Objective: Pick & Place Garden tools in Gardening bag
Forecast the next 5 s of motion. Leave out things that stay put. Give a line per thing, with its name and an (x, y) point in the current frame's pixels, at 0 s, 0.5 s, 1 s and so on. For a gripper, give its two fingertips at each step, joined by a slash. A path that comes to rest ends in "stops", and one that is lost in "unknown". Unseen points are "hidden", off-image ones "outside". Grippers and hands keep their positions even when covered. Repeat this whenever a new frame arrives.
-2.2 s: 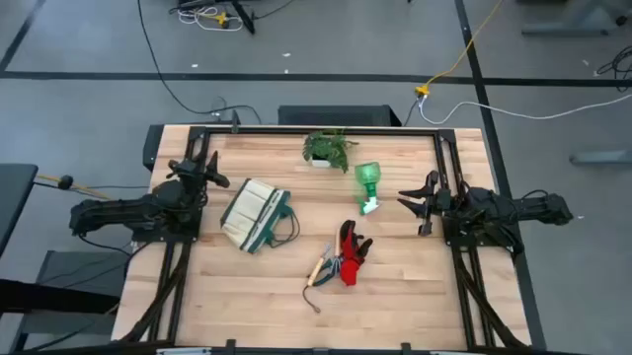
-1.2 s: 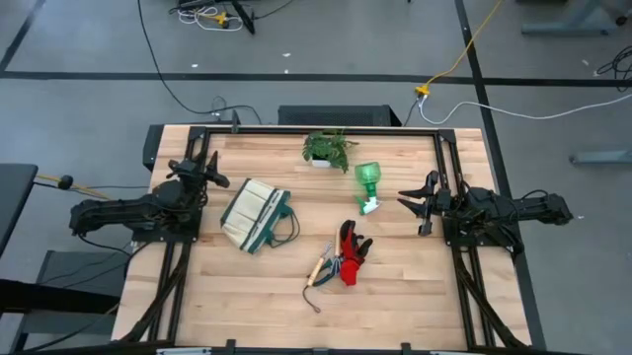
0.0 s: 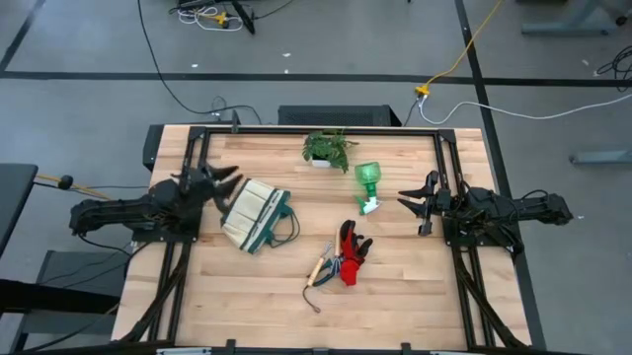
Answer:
robot's left gripper: (240, 168)/(244, 176) (260, 184)/(263, 194) (286, 214)/(286, 224) (282, 233)/(282, 243) (283, 235)/(282, 245) (283, 238)/(282, 248) (283, 237)/(283, 246) (283, 240)/(283, 244) stops

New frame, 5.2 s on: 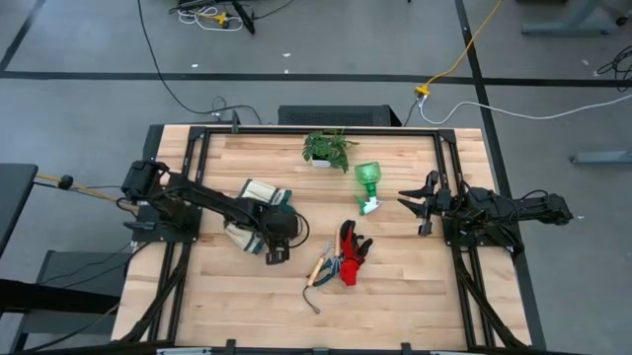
cream and green gardening bag: (259, 216) (277, 212) (295, 205) (302, 203) stops
robot's left gripper: (287, 241)/(287, 242) (308, 231)/(308, 232) (315, 210)/(315, 211) (314, 199)/(314, 200) (312, 197)/(312, 197) (304, 199)/(304, 200) stops
robot's right gripper: (397, 199)/(398, 193) (397, 199)/(398, 193) (397, 199)/(398, 193) (397, 199)/(398, 193) (397, 199)/(398, 193) (397, 199)/(398, 193) (398, 199)/(399, 192) (418, 178)/(417, 174) (419, 178)/(418, 173) (417, 181)/(416, 176) (378, 187)/(378, 181)

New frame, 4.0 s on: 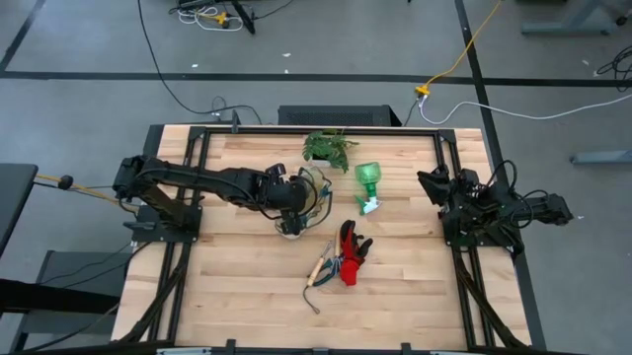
robot's right gripper: (419, 178)/(418, 173) (417, 181)/(416, 176) (378, 187)/(378, 181) (343, 192)/(343, 185) (327, 193)/(327, 187) (322, 195)/(321, 189) (321, 198)/(320, 191) (314, 202)/(312, 196) (313, 208)/(311, 202) (311, 212)/(309, 206) (308, 210)/(306, 204)

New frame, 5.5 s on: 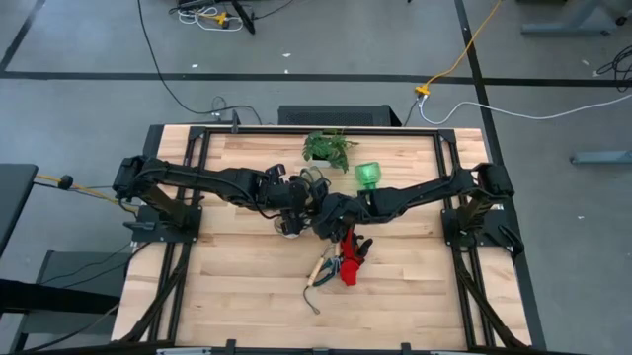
cream and green gardening bag: (302, 202) (302, 202) (302, 202) (303, 202) (305, 203) (302, 200) (298, 197) (294, 193) stops
robot's left gripper: (300, 198)/(300, 200) (300, 198)/(300, 200) (300, 198)/(300, 200) (300, 198)/(300, 200) (299, 196)/(300, 198) (292, 185)/(293, 186) (291, 183)/(292, 186) (292, 184)/(293, 187) (292, 183)/(293, 184) (287, 172)/(287, 173) (280, 159)/(281, 160)
robot's right gripper: (307, 212)/(304, 206) (309, 213)/(306, 207) (309, 213)/(307, 209) (310, 212)/(310, 212) (316, 219)/(316, 219) (324, 222)/(324, 222) (314, 209)/(314, 208) (306, 184)/(306, 184) (300, 186)/(300, 186) (304, 199)/(304, 199) (310, 216)/(310, 216)

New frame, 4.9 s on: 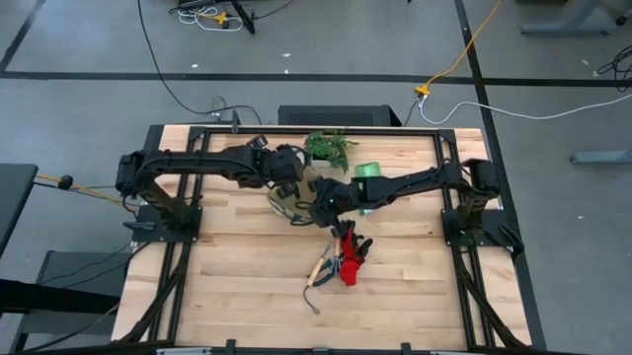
cream and green gardening bag: (295, 192) (294, 191) (294, 191) (294, 192) (295, 192) (295, 190) (293, 188) (290, 185) (285, 181) stops
robot's left gripper: (281, 161)/(282, 162) (278, 155)/(279, 156) (278, 155)/(280, 157) (273, 146)/(279, 154) (269, 140)/(277, 150) (296, 170)/(300, 179) (297, 176)/(301, 183) (289, 175)/(293, 182) (284, 171)/(287, 177) (280, 168)/(284, 175) (285, 175)/(289, 181)

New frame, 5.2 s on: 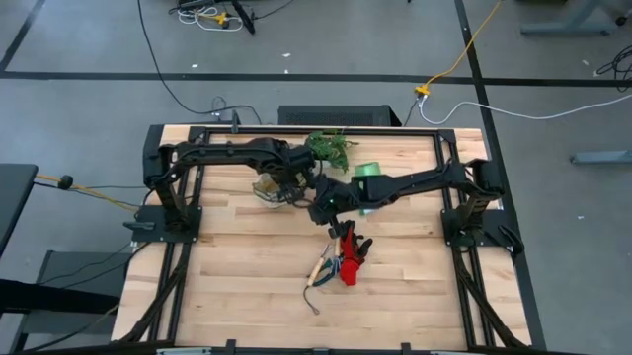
robot's left gripper: (288, 177)/(291, 183) (288, 185)/(291, 191) (285, 181)/(289, 191) (276, 175)/(285, 194) (279, 172)/(287, 192) (282, 168)/(291, 188) (278, 154)/(289, 175) (260, 135)/(274, 156) (253, 133)/(267, 156) stops
robot's right gripper: (309, 211)/(309, 211) (310, 212)/(310, 212) (311, 212)/(311, 212) (311, 212)/(311, 212) (311, 211)/(311, 211) (315, 209)/(315, 209) (322, 206)/(321, 206) (339, 197)/(339, 197) (364, 192)/(364, 191) (372, 193)/(372, 193) (371, 198)/(372, 198)

